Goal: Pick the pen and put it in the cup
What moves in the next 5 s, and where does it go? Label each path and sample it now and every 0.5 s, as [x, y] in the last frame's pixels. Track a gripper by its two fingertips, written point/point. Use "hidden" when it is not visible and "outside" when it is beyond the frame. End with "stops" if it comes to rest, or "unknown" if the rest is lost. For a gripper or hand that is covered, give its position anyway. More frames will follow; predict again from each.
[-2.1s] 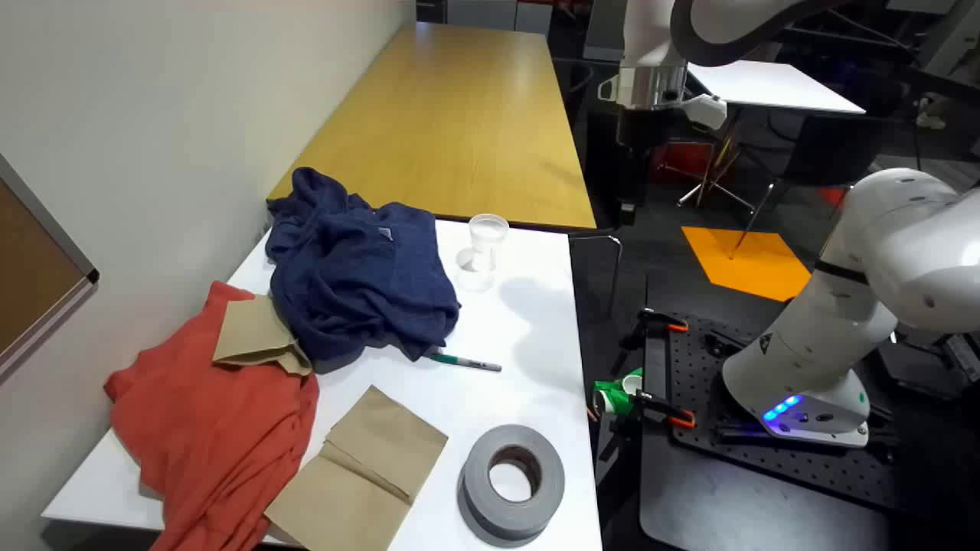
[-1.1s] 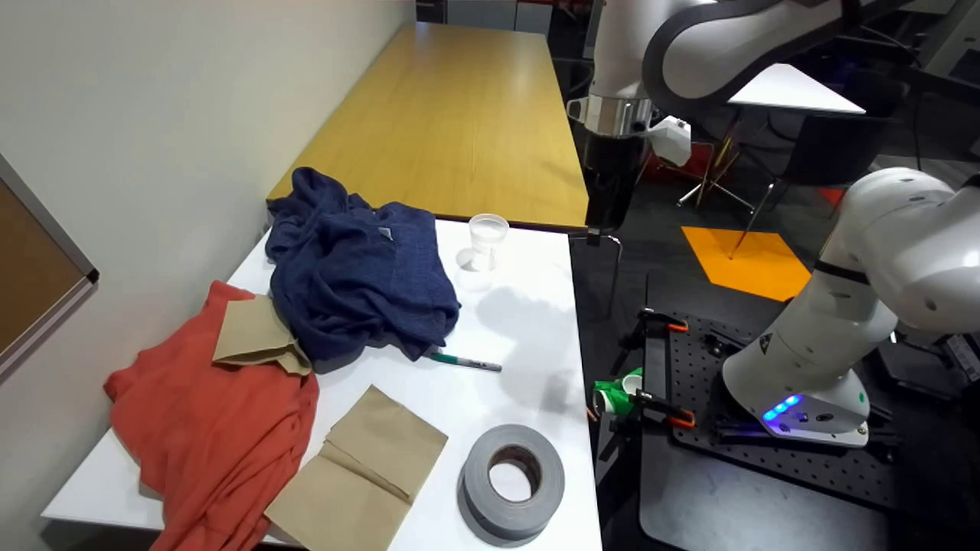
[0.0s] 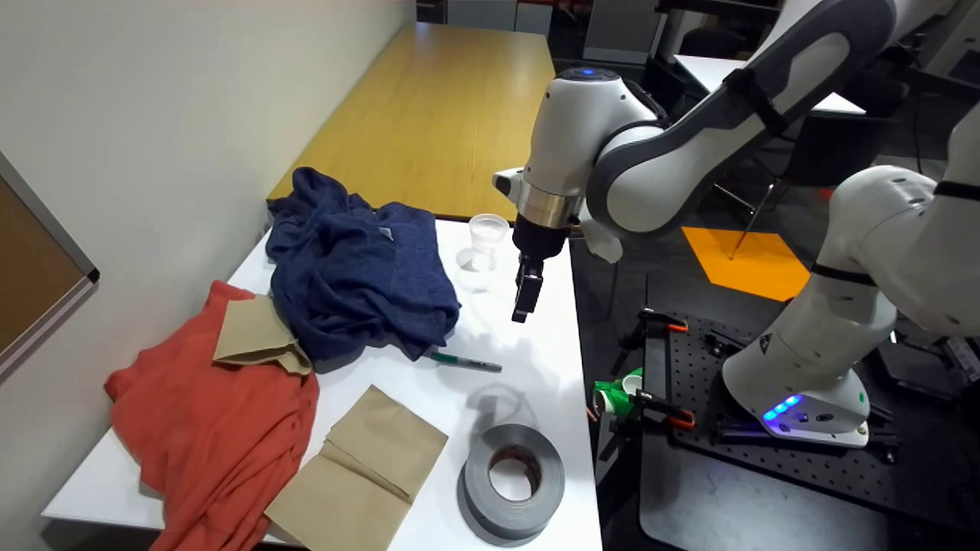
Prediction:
green-capped pen: [464, 361] [464, 361] [464, 361] [464, 361] [464, 361] [464, 361] [464, 361] [466, 360] [467, 357] [480, 308] [479, 256]
gripper: [520, 283]/[518, 318] [518, 283]/[515, 318] [494, 297]/[489, 333] [483, 318]/[474, 354] [472, 329]/[462, 365] [464, 335]/[453, 371] [457, 344]/[449, 375] [449, 354]/[446, 364] [449, 350]/[447, 356] [462, 300]/[459, 306] [459, 244]/[455, 249]

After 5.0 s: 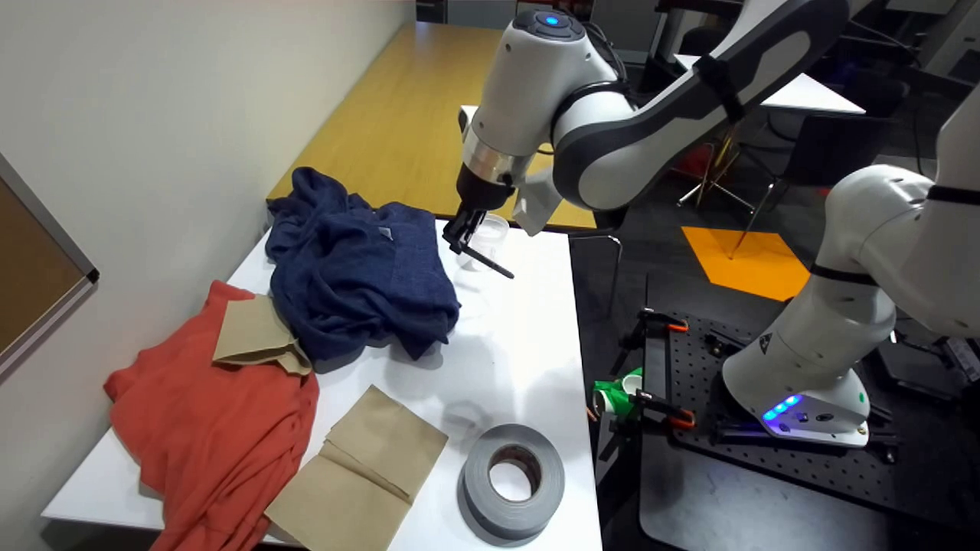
green-capped pen: [479, 256] [478, 246] [470, 212] [470, 193] [478, 193] [485, 193] hidden hidden hidden hidden hidden
gripper: [459, 244]/[455, 249] [459, 239]/[455, 244] [456, 194]/[451, 197] [452, 159]/[445, 161] [471, 163]/[464, 164] [492, 152]/[486, 151] [496, 165]/[490, 165] [494, 182]/[489, 181] [495, 195]/[489, 195] [500, 205]/[482, 204] [510, 189]/[473, 183]

